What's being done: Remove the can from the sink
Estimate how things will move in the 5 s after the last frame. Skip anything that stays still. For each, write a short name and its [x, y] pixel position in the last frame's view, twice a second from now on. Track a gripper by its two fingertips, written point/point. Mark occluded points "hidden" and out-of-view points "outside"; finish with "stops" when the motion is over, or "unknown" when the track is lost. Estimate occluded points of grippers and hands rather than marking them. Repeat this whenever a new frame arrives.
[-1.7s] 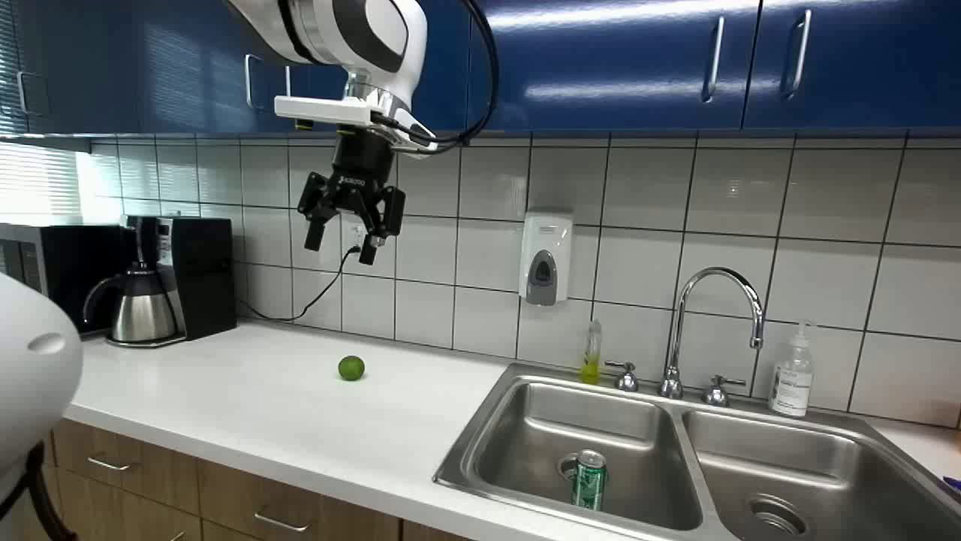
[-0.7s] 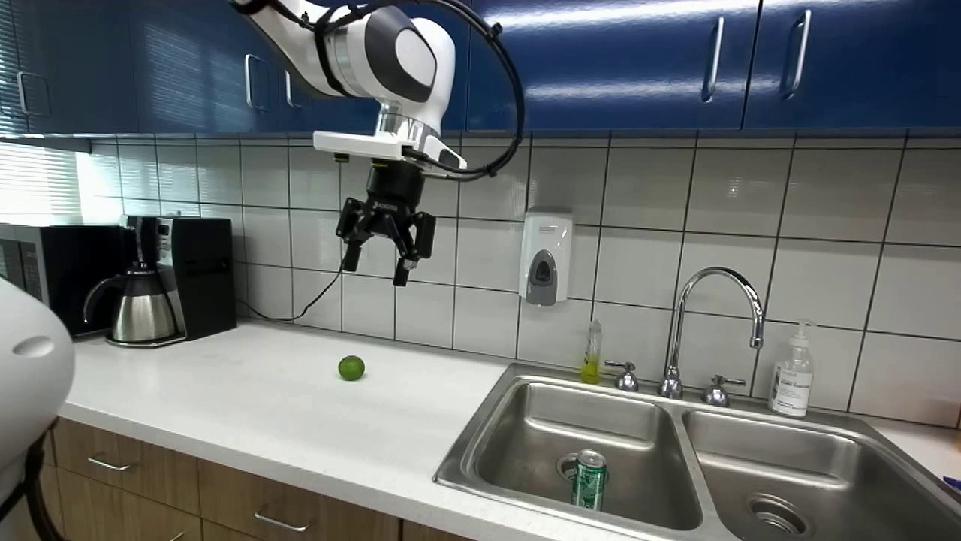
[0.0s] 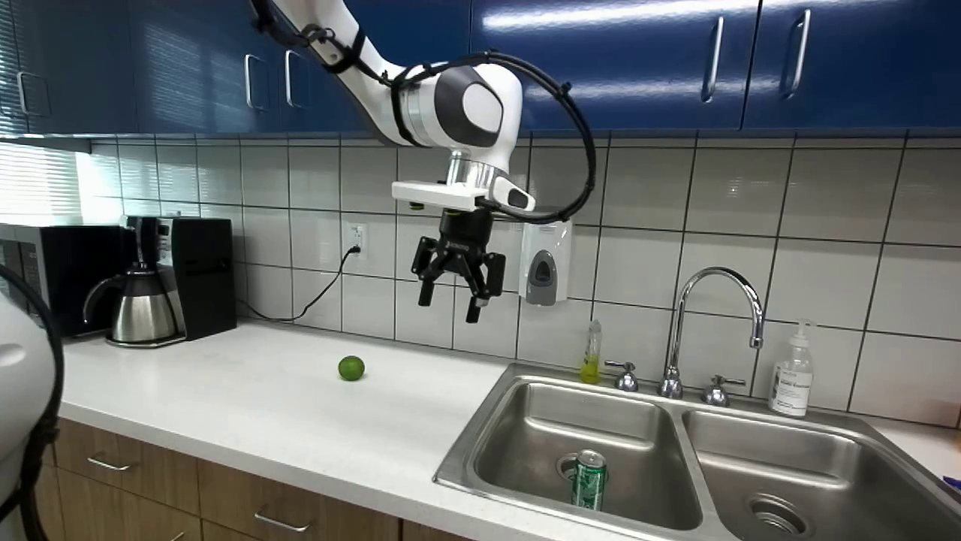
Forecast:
gripper: [472, 322]/[426, 307] [519, 352]/[472, 337] [543, 382]/[498, 366] [555, 417]/[511, 400] [581, 448]/[537, 430] [597, 462]/[553, 443] [598, 467]/[555, 449] [602, 478]/[559, 460] [607, 484]/[565, 466] [611, 485]/[569, 467] [605, 482]/[576, 470]

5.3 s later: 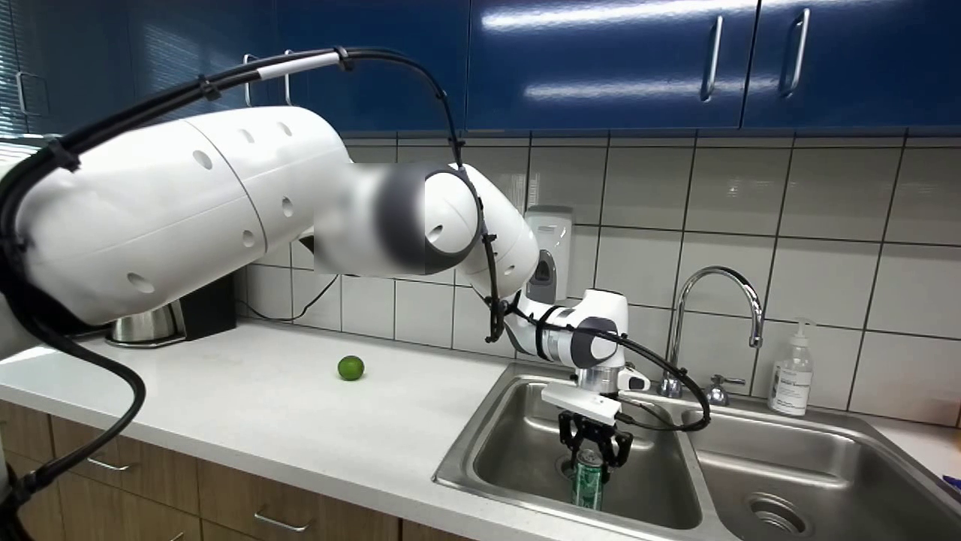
green soda can: [589, 481] [586, 456] [584, 432] [576, 412] [548, 405] [511, 383] [469, 374] [433, 375] [399, 379] [388, 393] [387, 404]
gripper: [604, 482]/[576, 470] [602, 471]/[574, 460] [601, 434]/[573, 425] [593, 411]/[565, 402] [567, 406]/[538, 395] [531, 381]/[502, 371] [487, 371]/[458, 361] [446, 368]/[417, 360] [414, 373]/[384, 366] [405, 386]/[376, 380] [405, 401]/[376, 395]

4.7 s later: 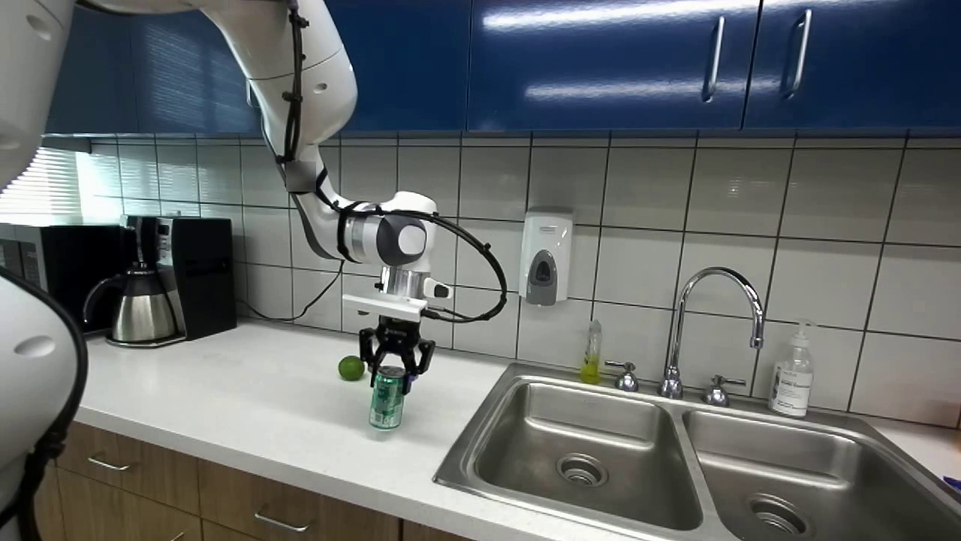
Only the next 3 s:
gripper: [405, 392]/[376, 386] [405, 403]/[376, 397] [410, 402]/[372, 394] [415, 389]/[372, 381] [414, 364]/[370, 356] [411, 350]/[366, 342] [401, 336]/[353, 327]

